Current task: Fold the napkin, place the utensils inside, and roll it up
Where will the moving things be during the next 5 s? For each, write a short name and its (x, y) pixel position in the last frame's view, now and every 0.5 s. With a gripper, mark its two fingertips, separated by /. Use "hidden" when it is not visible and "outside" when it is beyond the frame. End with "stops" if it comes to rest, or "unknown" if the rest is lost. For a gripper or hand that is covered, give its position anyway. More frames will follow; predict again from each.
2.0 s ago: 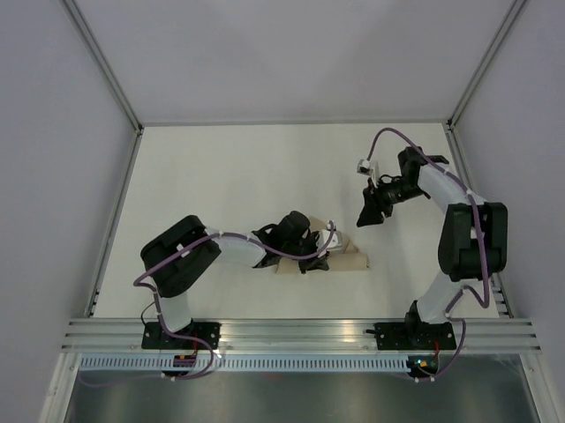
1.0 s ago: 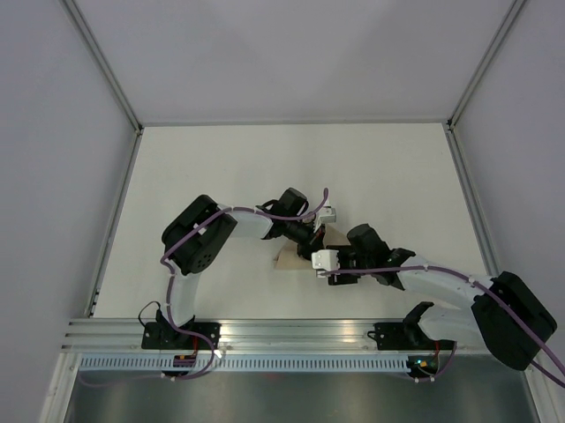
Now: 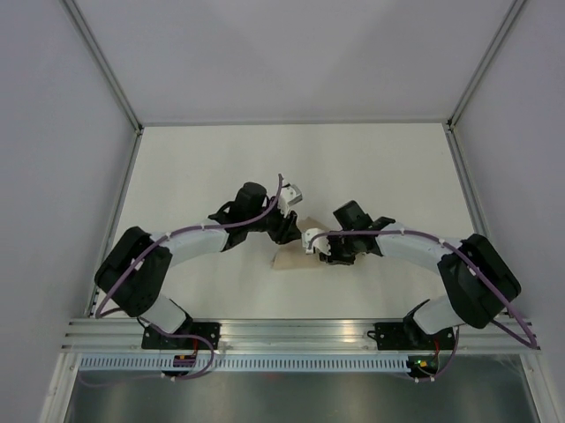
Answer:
robot's left gripper: (297, 228)/(302, 235) (295, 241)/(303, 252) (313, 250)/(319, 271) (316, 247)/(318, 256) (320, 249)/(320, 252) (325, 249)/(325, 251) (326, 250)/(327, 252) (325, 253)/(325, 255) (323, 259)/(324, 260) (320, 256)/(322, 262) (297, 236)/(303, 244)
robot's right gripper: (330, 262)/(330, 257) (329, 256)/(328, 254) (329, 256)/(329, 253) (329, 256)/(329, 254) (331, 256)/(331, 253) (336, 248)/(337, 240) (353, 228)/(358, 218) (345, 264)/(348, 245) (334, 268)/(334, 254) (333, 263)/(333, 256) (333, 261)/(332, 254)

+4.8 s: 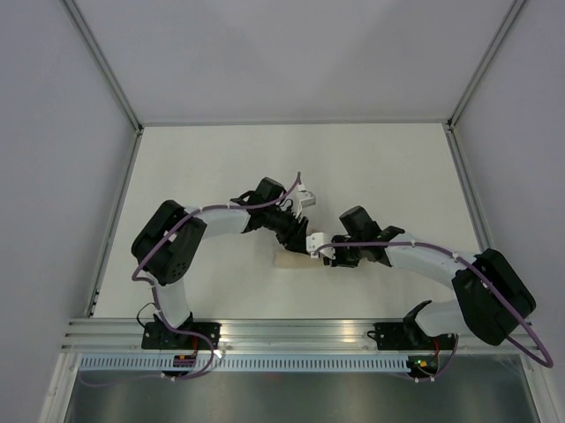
robot's left gripper: (306, 245)/(311, 252) (293, 239)/(302, 251) (314, 246)/(322, 268) (321, 255)/(322, 261) (324, 254)/(324, 258) (322, 254)/(322, 257) (323, 253)/(324, 255) (325, 256)/(326, 258) (323, 252)/(326, 259) (306, 226)/(313, 238) (287, 223)/(297, 235)
robot's right gripper: (333, 262)/(332, 255) (333, 259)/(332, 254) (333, 259)/(332, 255) (334, 261)/(333, 257) (337, 260)/(336, 250) (346, 231)/(350, 217) (353, 251)/(358, 229) (335, 267)/(335, 245) (332, 257)/(332, 251) stops

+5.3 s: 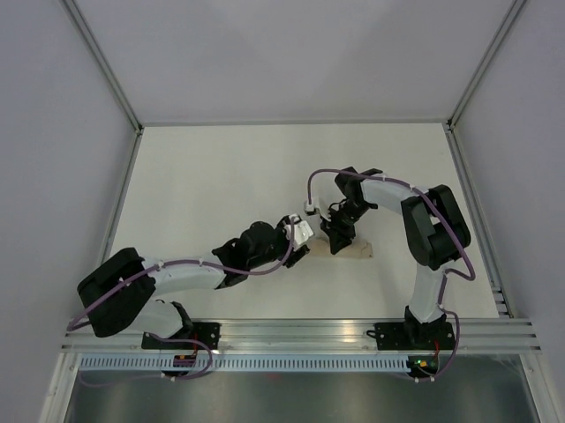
beige cloth napkin: (328, 249) (328, 250) (328, 251) (329, 248) (332, 239) (334, 230) (340, 226) (340, 226) (335, 227) stops
robot's left gripper: (300, 231)/(309, 248) (317, 234)/(324, 259) (324, 247)/(326, 259) (327, 249)/(328, 256) (329, 236)/(333, 242) (334, 229)/(340, 232) (339, 224)/(347, 225) (338, 224)/(354, 223) (331, 225)/(350, 224) (324, 225)/(345, 226) (312, 219)/(333, 221)
robot's right gripper: (332, 252)/(332, 248) (330, 254)/(330, 251) (330, 256)/(330, 253) (332, 255)/(333, 247) (339, 219)/(346, 210) (348, 203)/(359, 196) stops

